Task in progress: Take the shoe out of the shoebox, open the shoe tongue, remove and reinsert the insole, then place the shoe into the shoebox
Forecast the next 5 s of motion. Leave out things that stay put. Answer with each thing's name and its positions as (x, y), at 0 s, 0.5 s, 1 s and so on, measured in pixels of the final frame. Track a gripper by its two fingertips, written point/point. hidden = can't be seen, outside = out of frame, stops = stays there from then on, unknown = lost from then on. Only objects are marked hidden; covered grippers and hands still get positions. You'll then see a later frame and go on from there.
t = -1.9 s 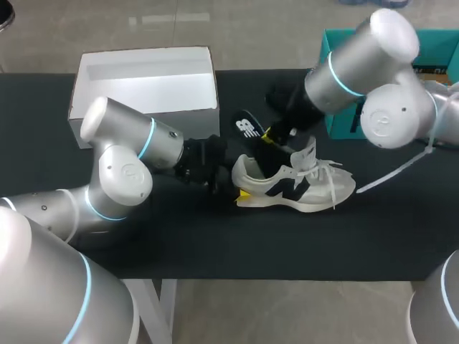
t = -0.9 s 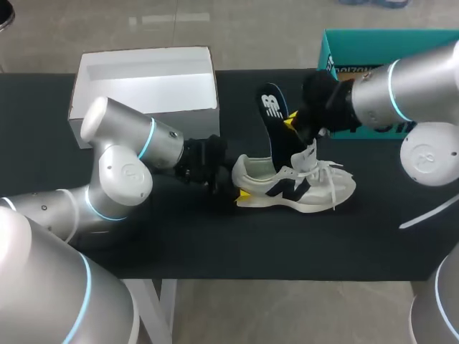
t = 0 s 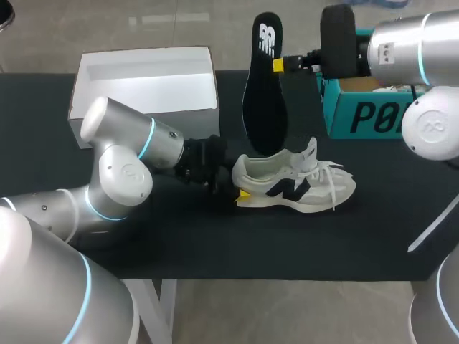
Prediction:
black and blue insole: (265, 87) (283, 87) (285, 67) (298, 91) (301, 102) (302, 101) (304, 98) (304, 100) (307, 98) (308, 90) (316, 92)
robot's left gripper: (246, 177)/(248, 197) (246, 177)/(248, 197) (246, 177)/(248, 197) (246, 177)/(248, 197) (246, 177)/(248, 197) (231, 177)/(232, 200) (229, 169)/(229, 191) (235, 161)/(245, 180) (248, 150)/(251, 177) (249, 151)/(248, 177) (250, 153)/(249, 179)
robot's right gripper: (274, 66)/(274, 66) (289, 66)/(290, 66) (296, 48)/(297, 48) (307, 67)/(307, 67) (310, 77)/(311, 77) (311, 77)/(312, 77) (312, 73)/(313, 73) (312, 76)/(313, 76) (316, 75)/(316, 75) (318, 67)/(318, 67) (323, 69)/(324, 69)

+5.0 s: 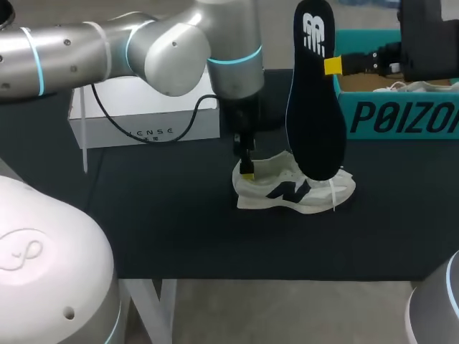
white sneaker: (293, 183) (293, 183) (293, 183) (293, 183) (293, 183) (293, 183) (293, 183) (291, 177) (284, 168) (277, 161) (273, 154)
black and blue insole: (316, 92) (310, 97) (304, 103) (300, 110) (296, 118) stops
robot's left gripper: (250, 153)/(249, 179) (253, 157)/(253, 182) (254, 158)/(255, 182) (253, 157)/(254, 181) (255, 149)/(256, 174) (266, 142)/(266, 167) (277, 151)/(278, 168) (278, 159)/(278, 160) (276, 147)/(275, 148) (276, 143)/(275, 144) (275, 132)/(273, 132)
robot's right gripper: (323, 69)/(324, 69) (326, 62)/(326, 62) (312, 82)/(312, 82) (304, 91)/(304, 91) stops

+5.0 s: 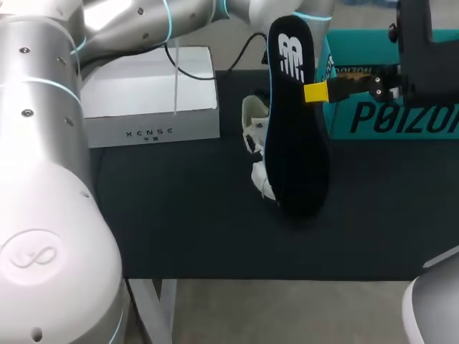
white sneaker: (273, 154) (280, 162) (280, 167) stops
black and blue insole: (296, 120) (296, 120) (296, 120) (296, 120) (296, 120) (296, 120) (306, 112) (311, 97) (308, 80) (306, 65) (308, 60)
robot's left gripper: (275, 132)/(273, 132) (288, 145)/(286, 144) (287, 151)/(286, 150) (297, 135)/(275, 132) (288, 106)/(260, 110) (267, 97)/(237, 106) (261, 95)/(229, 109) (260, 95)/(229, 112) (260, 95)/(228, 112) (266, 64)/(236, 89) (257, 35)/(230, 69)
robot's right gripper: (305, 94)/(305, 94) (305, 94)/(305, 94) (305, 94)/(305, 94) (305, 94)/(305, 94) (305, 94)/(305, 94) (305, 94)/(305, 94) (315, 97)/(316, 97) (315, 69)/(315, 70) (303, 53)/(303, 54) (322, 33)/(323, 34) (323, 31)/(323, 32)

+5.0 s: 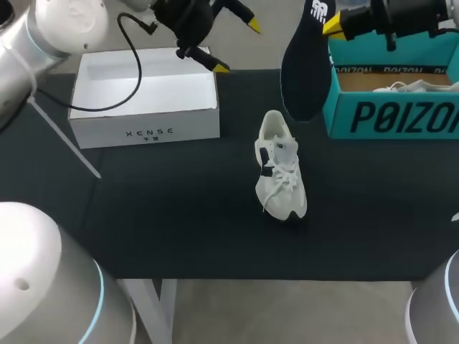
black and blue insole: (308, 60) (303, 59) (292, 58) (289, 58) (287, 51) (276, 34) (273, 20) (277, 19) (283, 21) (286, 22) (295, 34)
robot's left gripper: (257, 35)/(230, 69) (274, 26)/(256, 62) (293, 36)/(280, 67) (289, 51)/(287, 59) (287, 47)/(287, 49) (278, 33)/(278, 35) (272, 22)/(273, 25) (271, 17)/(272, 19) (279, 10)/(279, 11) (284, 10)/(284, 10) (292, 26)/(292, 25)
robot's right gripper: (323, 31)/(323, 32) (318, 30)/(319, 31) (302, 30)/(302, 31) (300, 31)/(301, 31) (307, 21)/(313, 36) (314, 21)/(331, 55) (313, 29)/(333, 61) (311, 28)/(330, 56) (320, 16)/(349, 30) (308, 17)/(347, 15) (303, 8)/(345, 0)

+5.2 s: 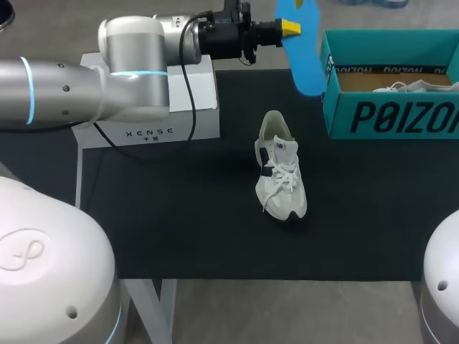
black and blue insole: (301, 40) (304, 46) (306, 50) (304, 49) (305, 49) (305, 50) (304, 53) (298, 46) (294, 36) (290, 26) (289, 23)
robot's left gripper: (299, 32)/(299, 31) (301, 38)/(301, 36) (306, 39)/(306, 37) (303, 38)/(303, 36) (304, 40)/(304, 38) (304, 40)/(304, 38) (303, 43)/(303, 41) (295, 32)/(295, 31) (295, 31)/(295, 30) (292, 26)/(292, 26) (289, 28)/(289, 29)
robot's right gripper: (297, 4)/outside (296, 12)/(342, 6) (287, 14)/(333, 9) (293, 2)/(341, 4) outside/(345, 3) outside/(341, 4) outside outside/(345, 3) outside/(344, 16) outside/(340, 24) outside/(341, 35)

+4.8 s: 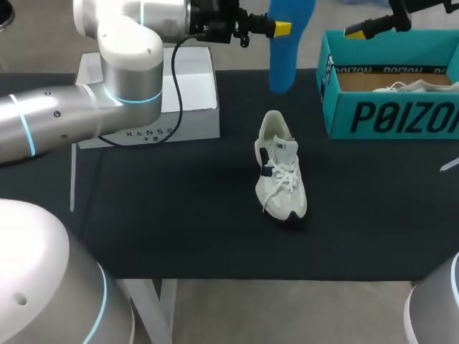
black and blue insole: (288, 23) (290, 23) (291, 24) (296, 25) (303, 27) (301, 21) (296, 12) (300, 16) (300, 19) (305, 20) (307, 21)
robot's left gripper: (289, 28)/(290, 29) (290, 32)/(290, 34) (292, 29)/(292, 31) (291, 19)/(291, 22) (292, 18)/(291, 20) (299, 22)/(298, 24) (299, 13)/(298, 16) (304, 15)/(303, 17) (303, 15)/(301, 22) (283, 1)/(271, 38) (244, 0)/(235, 43)
robot's right gripper: outside/(342, 31) outside/(339, 34) outside/(338, 33) outside/(338, 39) (322, 12)/(330, 53) (320, 11)/(327, 52) (317, 4)/(318, 44) (308, 10)/(308, 27) (306, 18)/(306, 20) (309, 18)/(309, 20) (310, 19)/(311, 20)

